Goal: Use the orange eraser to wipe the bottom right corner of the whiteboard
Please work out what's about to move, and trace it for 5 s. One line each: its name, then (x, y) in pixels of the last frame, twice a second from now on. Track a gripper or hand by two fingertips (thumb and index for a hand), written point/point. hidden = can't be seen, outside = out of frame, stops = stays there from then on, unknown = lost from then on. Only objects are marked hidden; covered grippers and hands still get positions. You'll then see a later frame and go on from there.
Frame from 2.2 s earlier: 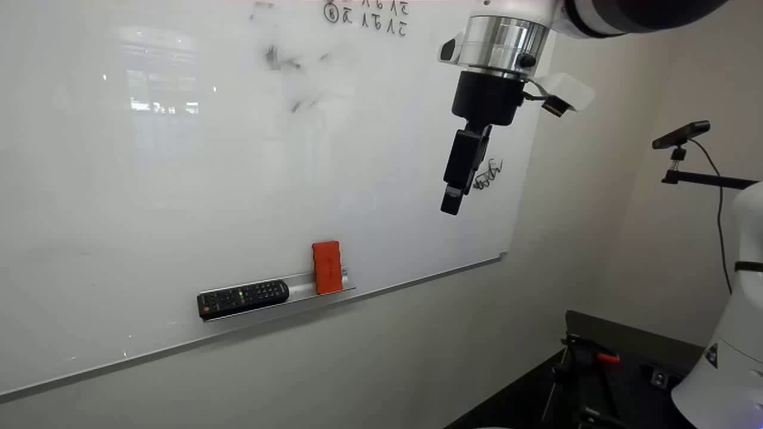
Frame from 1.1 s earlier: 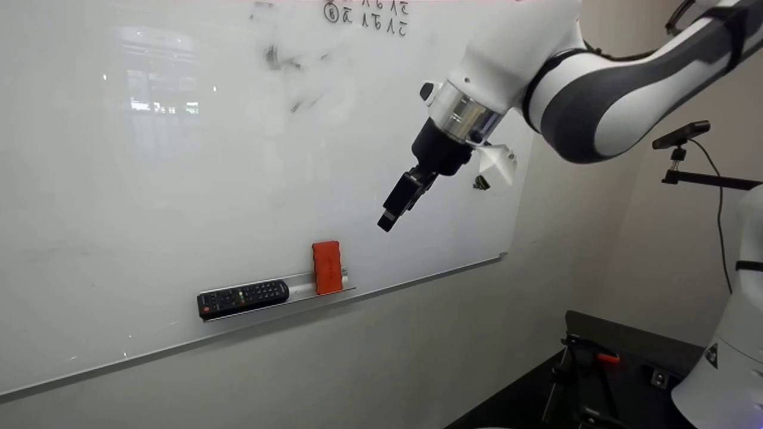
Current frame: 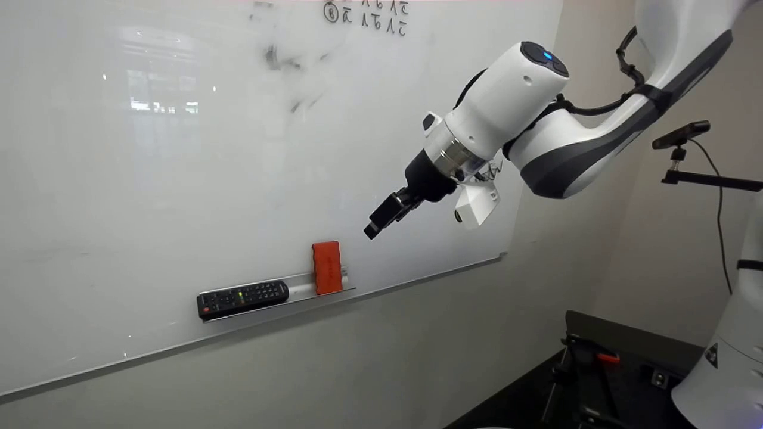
gripper: (393, 217)/(369, 233) (377, 215)/(350, 227) (364, 246)/(336, 258) (366, 250)/(335, 261) (354, 253)/(323, 260) (354, 257)/(323, 265) (358, 256)/(325, 266) (355, 262)/(322, 274) (355, 262)/(322, 274) (355, 263)/(322, 274) (352, 257)/(318, 267)

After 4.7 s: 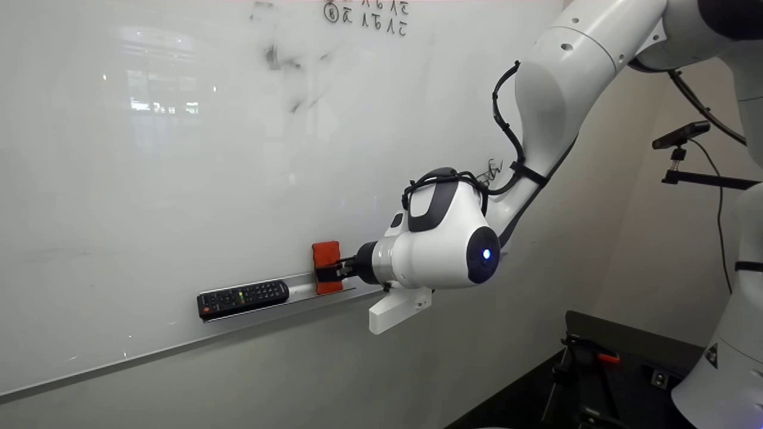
orange eraser: (328, 268) (328, 268) (328, 268) (328, 268) (327, 268) (327, 268) (326, 268) (324, 268) (323, 267) (331, 264) (355, 245)
gripper: (354, 262)/(320, 273) (351, 257)/(317, 266) (345, 264)/(309, 271) (343, 268)/(307, 273) (341, 272)/(304, 277) (340, 275)/(303, 281) (343, 276)/(307, 283) (339, 274)/(309, 281) (334, 274)/(313, 279) (340, 272)/(319, 278) (365, 251)/(346, 257)

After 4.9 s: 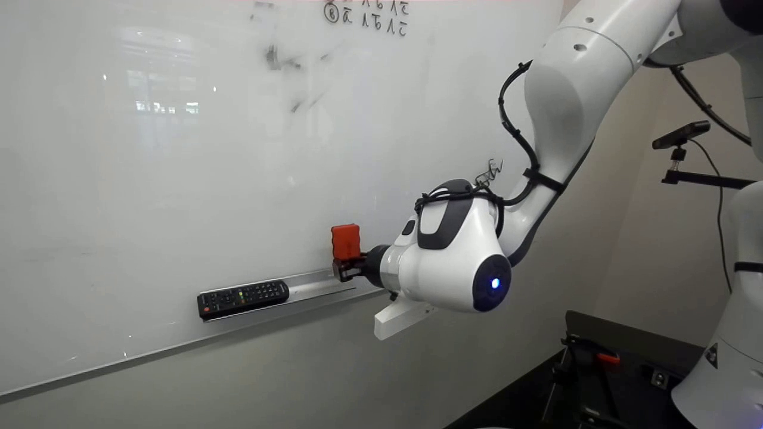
orange eraser: (347, 253) (377, 224) (400, 204) (428, 197) (456, 193) (465, 191) (469, 186) (476, 176) (482, 170) (482, 167) (488, 162)
gripper: (358, 259)/(338, 265) (387, 230)/(368, 236) (407, 209)/(390, 217) (441, 205)/(425, 212) (467, 200)/(452, 207) (472, 198)/(457, 206) (478, 190)/(464, 199) (483, 178)/(470, 188) (491, 170)/(480, 182) (487, 167)/(477, 181) (495, 167)/(482, 175)

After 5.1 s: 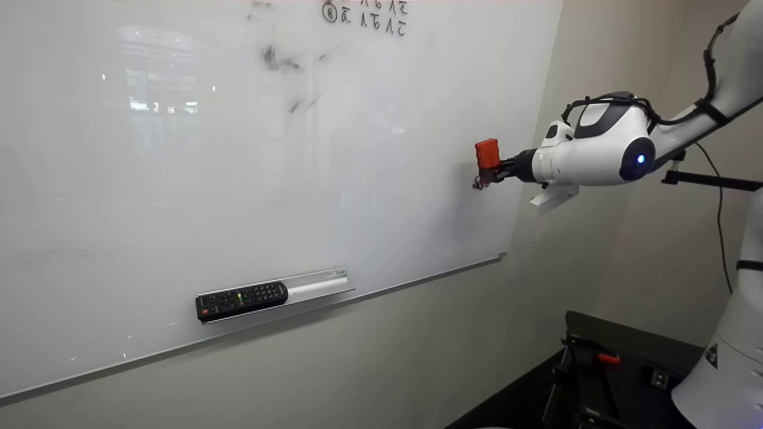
orange eraser: (489, 161) (496, 152) (473, 151) (452, 163) (443, 190) (446, 206) (466, 238) (496, 217) (509, 174) (514, 162) (521, 140)
gripper: (496, 166)/(482, 174) (504, 161)/(488, 161) (487, 155)/(472, 155) (458, 174)/(442, 177) (451, 191)/(437, 199) (455, 211)/(441, 217) (475, 251)/(463, 258) (515, 212)/(502, 225) (519, 174)/(507, 189) (528, 161)/(517, 178) (528, 131)/(521, 150)

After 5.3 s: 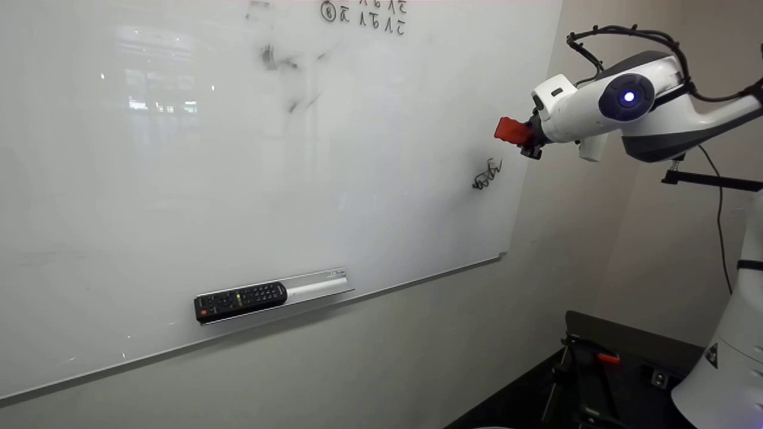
orange eraser: (520, 135) (519, 138) (517, 141) (516, 144) (514, 147) (510, 154) (505, 162) (501, 170) (499, 170) (496, 170) (496, 182)
gripper: (526, 127)/(521, 146) (521, 129)/(520, 148) (515, 137)/(520, 154) (514, 137)/(520, 154) (513, 139)/(517, 156) (500, 143)/(504, 159) (494, 146)/(497, 163) (497, 162)/(501, 178) (501, 174)/(504, 190) (496, 166)/(498, 183) (502, 163)/(501, 179)

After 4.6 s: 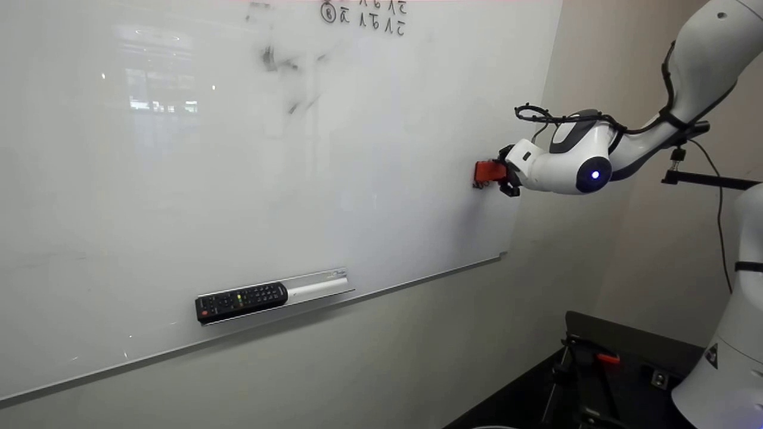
orange eraser: (496, 170) (497, 184) (497, 197) (493, 196) (490, 170) (496, 155) (498, 175) (494, 188) (492, 182) (488, 184) (484, 185)
human hand: outside outside (760, 169)/(753, 177) (761, 147)/(755, 157) (762, 136)/(758, 145) (757, 151)/(748, 162) (756, 170)/(747, 179) (755, 162)/(746, 172) (759, 142)/(751, 154) (755, 164)/(747, 175) (751, 186)/(742, 196)
gripper: (495, 163)/(496, 180) (504, 166)/(503, 182) (496, 192)/(498, 208) (492, 191)/(494, 207) (488, 164)/(489, 181) (496, 146)/(495, 164) (498, 170)/(499, 187) (495, 183)/(497, 199) (491, 176)/(492, 193) (486, 160)/(487, 178) (484, 169)/(485, 186)

